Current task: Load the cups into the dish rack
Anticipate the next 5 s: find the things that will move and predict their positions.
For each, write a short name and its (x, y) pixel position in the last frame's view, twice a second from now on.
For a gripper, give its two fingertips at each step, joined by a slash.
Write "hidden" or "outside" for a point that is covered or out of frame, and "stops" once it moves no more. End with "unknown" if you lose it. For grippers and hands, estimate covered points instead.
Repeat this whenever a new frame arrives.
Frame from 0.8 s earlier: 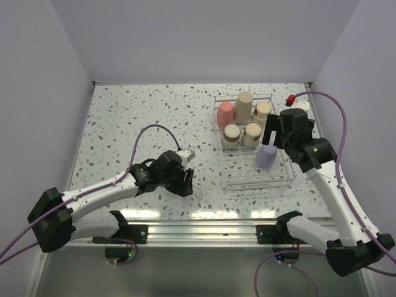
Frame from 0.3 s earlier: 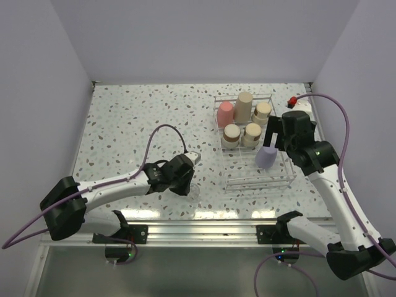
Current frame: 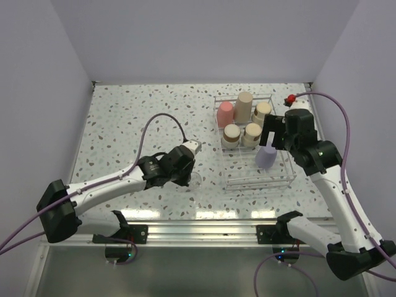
clear plastic cup: (194, 181) (200, 149) (197, 125) (190, 111) (189, 109) (191, 109) (196, 112) (221, 122) hidden hidden (246, 168)
robot's left gripper: (189, 178)/(190, 179) (199, 144)/(200, 145) (189, 115)/(190, 115) (183, 106)/(184, 106) (183, 102)/(183, 103) (183, 102)/(184, 103) (168, 106)/(189, 114) (152, 112)/(176, 118) (154, 117)/(180, 123) (157, 120)/(182, 126) (161, 120)/(186, 126)
robot's right gripper: (262, 136)/(288, 138) (226, 121)/(240, 122) (218, 101)/(218, 105) (202, 105)/(195, 108) (196, 100)/(191, 103) (197, 100)/(192, 103) (201, 106)/(199, 106) (225, 107)/(235, 104) (241, 135)/(255, 132) (240, 153)/(252, 151) (240, 160)/(251, 158)

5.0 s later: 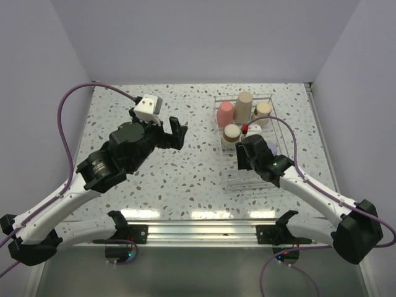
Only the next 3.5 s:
robot's left gripper: (161, 120)/(186, 126) (162, 122)/(187, 128) (161, 122)/(186, 128) (153, 122)/(179, 127) (121, 150)/(146, 147) (109, 162)/(131, 157) (113, 146)/(134, 142) (112, 145)/(134, 142)
robot's right gripper: (240, 160)/(251, 158) (238, 161)/(252, 158) (234, 161)/(254, 157) (244, 135)/(268, 132) (264, 151)/(288, 149) (264, 164)/(287, 162) (250, 168)/(272, 169) (247, 167)/(269, 169)

